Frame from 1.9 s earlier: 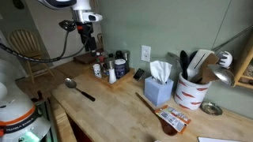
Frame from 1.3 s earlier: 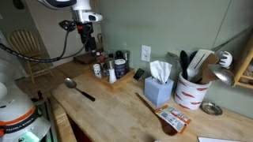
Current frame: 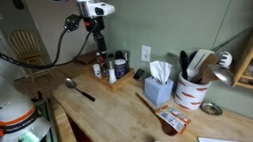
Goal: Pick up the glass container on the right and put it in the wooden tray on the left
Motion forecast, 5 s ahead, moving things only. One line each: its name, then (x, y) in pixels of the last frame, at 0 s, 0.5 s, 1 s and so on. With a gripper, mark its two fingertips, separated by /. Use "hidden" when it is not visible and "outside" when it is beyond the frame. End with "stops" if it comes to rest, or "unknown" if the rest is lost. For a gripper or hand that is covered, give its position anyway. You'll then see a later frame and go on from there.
gripper: (105, 58)/(101, 51) (116, 71)/(115, 60) (120, 100)/(126, 83) (122, 114)/(130, 94) (129, 117)/(136, 98) (146, 134)/(153, 113) outside/(164, 133) outside/(161, 140) outside outside outside

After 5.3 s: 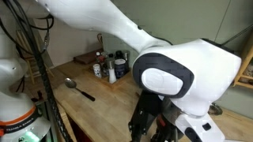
small glass jar: hidden (129, 134) (108, 106) (100, 83) (100, 83) (96, 82) (93, 80) (94, 74) (95, 71) (98, 70) (100, 69)
gripper: outside outside/(124, 130) (107, 111)/(104, 102) (101, 87)/(97, 83) (100, 87)/(97, 83) (97, 86)/(92, 82) (97, 81)/(90, 80) (98, 75)/(90, 75) (99, 71)/(91, 73) (101, 69)/(92, 71) (105, 67)/(97, 70)

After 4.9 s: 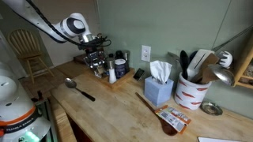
small glass jar: (100, 69) (102, 70) (103, 72) (102, 72) stops
gripper: (104, 67)/(96, 70) (107, 68)/(99, 71) (108, 70)/(101, 73) (107, 71)/(99, 74) (107, 71)/(100, 74) (107, 72)/(100, 75) (108, 73)/(100, 76) (109, 72)/(100, 75) (109, 64)/(98, 68) (104, 58)/(91, 61) (102, 53)/(88, 55)

